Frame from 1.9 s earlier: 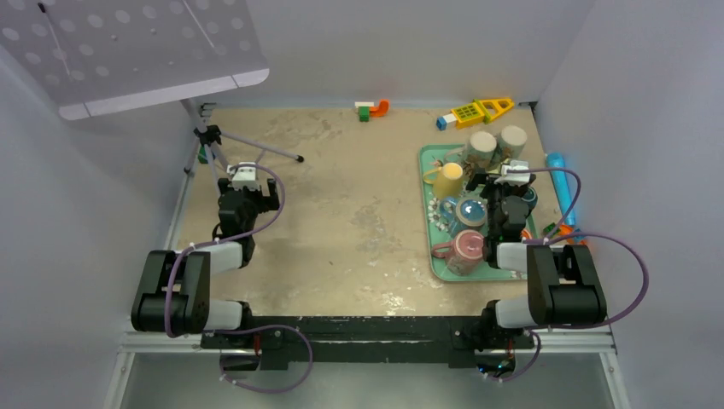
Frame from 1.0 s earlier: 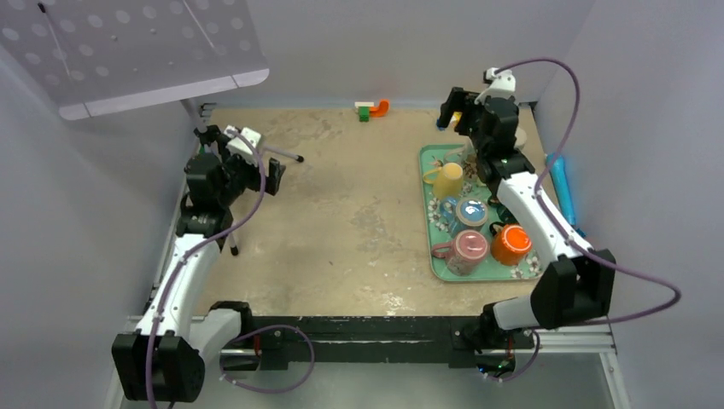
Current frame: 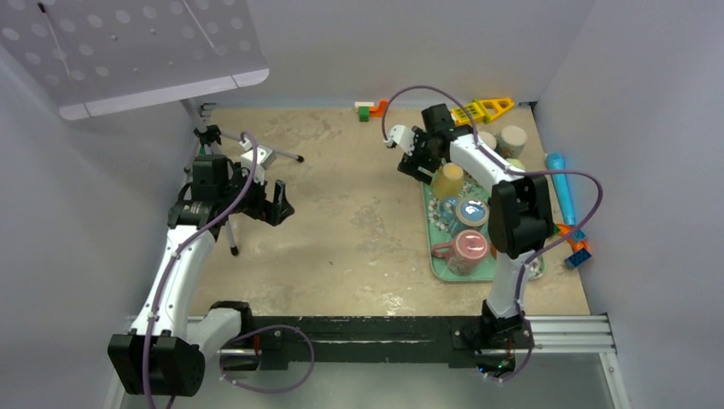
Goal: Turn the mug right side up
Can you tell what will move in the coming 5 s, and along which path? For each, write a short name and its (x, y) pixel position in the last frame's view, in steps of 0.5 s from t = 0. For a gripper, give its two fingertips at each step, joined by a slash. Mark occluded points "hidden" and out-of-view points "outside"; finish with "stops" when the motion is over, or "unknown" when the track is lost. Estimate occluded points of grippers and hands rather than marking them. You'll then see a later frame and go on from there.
yellow mug: (447, 181) (447, 181) (447, 181) (447, 182) (445, 163) (402, 161) (340, 188) (316, 196) (308, 184) (300, 177) (272, 199)
robot's left gripper: (267, 196)/(293, 209) (268, 196)/(294, 210) (268, 195)/(294, 209) (268, 196)/(294, 210) (274, 199)/(298, 217) (285, 186)/(300, 215) (289, 186)/(299, 218) (289, 185)/(299, 209) (267, 187)/(290, 217) (285, 181)/(297, 201) (279, 196)/(280, 197)
robot's right gripper: (418, 178)/(426, 154) (423, 187)/(429, 164) (429, 180)/(435, 158) (431, 178)/(432, 173) (435, 157)/(436, 154) (390, 135)/(392, 132) (321, 175)/(322, 171) (303, 176)/(303, 171) (292, 163)/(294, 159) (290, 155)/(292, 151) (295, 162)/(311, 131)

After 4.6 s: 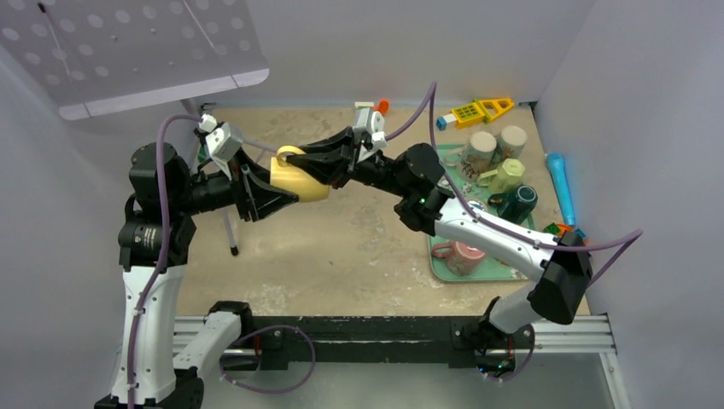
yellow mug: (299, 176) (265, 206) (230, 235) (209, 244) stops
blue butterfly mug: (466, 214) hidden hidden (466, 214) (466, 214) (466, 214) (464, 216) (459, 213) (441, 192) (393, 174) (339, 186)
robot's left gripper: (292, 183)/(297, 193) (264, 210)/(265, 212) (234, 247)/(236, 248) (213, 250)/(215, 251) (210, 240)/(227, 249) (208, 218)/(233, 232) (225, 220)/(248, 234) (228, 220)/(250, 235) (239, 208)/(260, 224) (267, 188)/(280, 214) (283, 182)/(293, 213)
robot's right gripper: (287, 156)/(288, 152) (310, 159)/(330, 131) (369, 159)/(399, 143) (394, 152)/(427, 142) (438, 147)/(472, 146) (428, 198)/(452, 184) (441, 219)/(454, 207) (445, 209)/(449, 206) (440, 170)/(445, 167) (399, 156)/(404, 152) (340, 176)/(342, 170)

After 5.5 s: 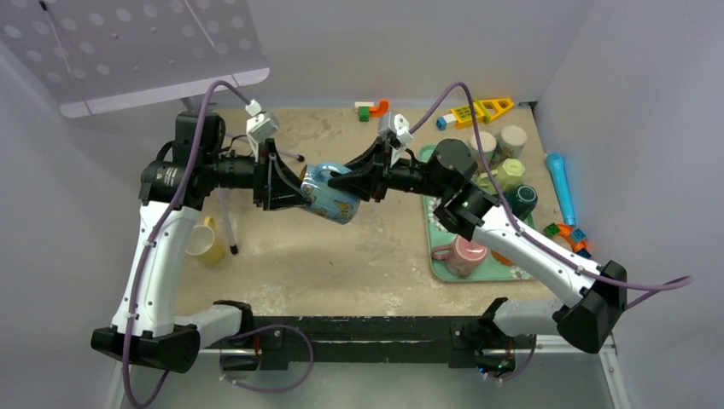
blue butterfly mug: (330, 193) (310, 201) (263, 239) (261, 233) stops
pink patterned mug: (464, 254) (464, 254) (464, 254) (464, 254) (464, 254) (465, 256) (456, 235) (425, 200) (370, 189) (358, 200) (353, 200)
robot's left gripper: (310, 189)/(312, 199) (300, 206)/(300, 206) (265, 241)/(265, 241) (264, 235)/(268, 240) (264, 223)/(273, 235) (266, 226)/(275, 239) (277, 220)/(286, 237) (287, 207)/(297, 231) (293, 193)/(301, 227) (323, 191)/(325, 214) (342, 203)/(342, 213)
robot's right gripper: (329, 179)/(330, 173) (326, 178)/(337, 152) (375, 186)/(396, 168) (416, 249)/(424, 224) (429, 262)/(434, 236) (442, 258)/(443, 250) (438, 226)/(440, 221) (434, 182)/(439, 178) (371, 171)/(375, 166) (350, 177)/(352, 171) (345, 173)/(347, 167)

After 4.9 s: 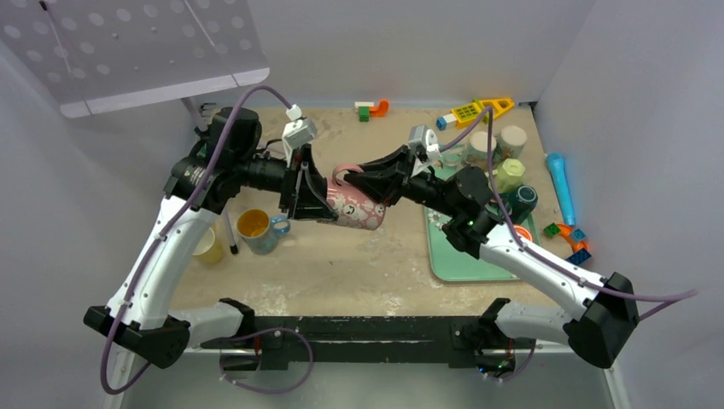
pink patterned mug: (353, 201) (353, 189) (312, 208) stops
cream mug with red coral print: (477, 151) (477, 151) hidden hidden hidden (477, 151) (477, 151) (477, 151) (476, 154) (467, 161) (454, 154)
robot's left gripper: (339, 201)/(339, 215) (342, 201)/(342, 202) (312, 214)/(312, 214) (305, 219)/(306, 220) (308, 208)/(316, 223) (304, 209)/(313, 229) (304, 211)/(313, 231) (305, 212)/(314, 231) (305, 212)/(314, 231) (306, 212)/(314, 231) (314, 205)/(322, 225)
robot's right gripper: (345, 174)/(347, 169) (349, 170)/(363, 151) (423, 152)/(456, 152) (455, 137)/(487, 149) (445, 132)/(467, 147) (425, 144)/(453, 130) (447, 153)/(456, 126) (456, 165)/(460, 144) (461, 154)/(461, 151) (453, 146)/(454, 144) (455, 131)/(457, 129)

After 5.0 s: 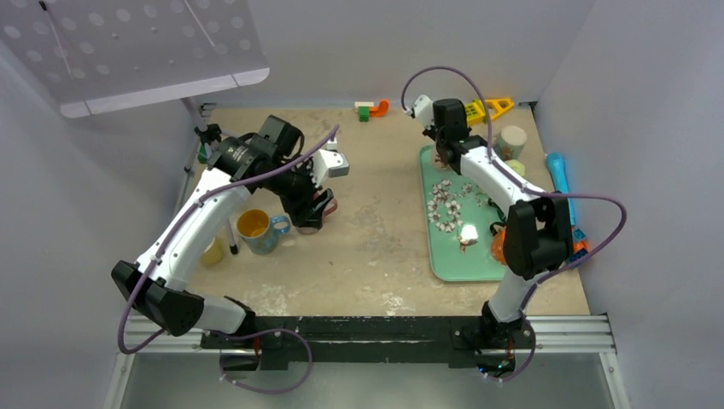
cream mug with red coral print: (456, 155) (410, 147) (374, 174) (353, 185) (342, 182) (311, 220) (303, 241) (308, 243) stops
robot's left gripper: (313, 205)/(321, 225) (315, 196)/(322, 225) (315, 184)/(324, 219) (332, 189)/(336, 212) (334, 198)/(334, 199) (297, 225)/(298, 227) (294, 251)/(294, 252) (306, 252)/(306, 253) (307, 222)/(311, 251) (295, 210)/(305, 239) (297, 208)/(306, 236)
robot's right gripper: (455, 131)/(457, 129) (420, 120)/(423, 118) (379, 142)/(382, 140) (351, 155)/(353, 153) (338, 155)/(340, 152) (340, 156)/(366, 134) (422, 131)/(458, 129) (438, 155)/(471, 147) (443, 163)/(468, 145) (473, 138)/(493, 116) (488, 143)/(498, 126)

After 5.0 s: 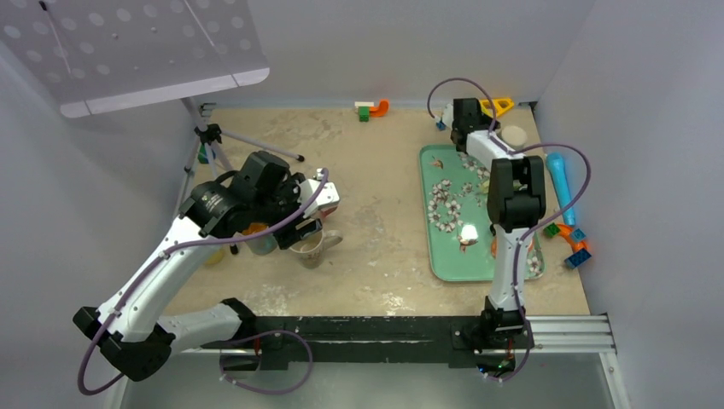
cream mug with blue print: (508, 145) (509, 148) (506, 151) (496, 128) (414, 123) (358, 158) (339, 179) (295, 204) (253, 247) (252, 268) (254, 264)
robot's left gripper: (297, 208)/(306, 236) (297, 207)/(307, 235) (299, 206)/(309, 234) (297, 198)/(309, 231) (299, 183)/(314, 220) (313, 171)/(325, 209) (332, 187)/(334, 190) (285, 212)/(285, 214) (252, 255)/(252, 256) (254, 277)/(254, 278) (260, 274)/(260, 275)
robot's right gripper: (488, 143)/(498, 126) (495, 136)/(497, 130) (505, 123)/(506, 122) (502, 91)/(503, 90) (425, 77)/(427, 76) (367, 128)/(369, 127) (339, 147)/(341, 146) (324, 153)/(350, 133) (351, 161)/(383, 140) (360, 157)/(393, 138) (364, 157)/(398, 137)

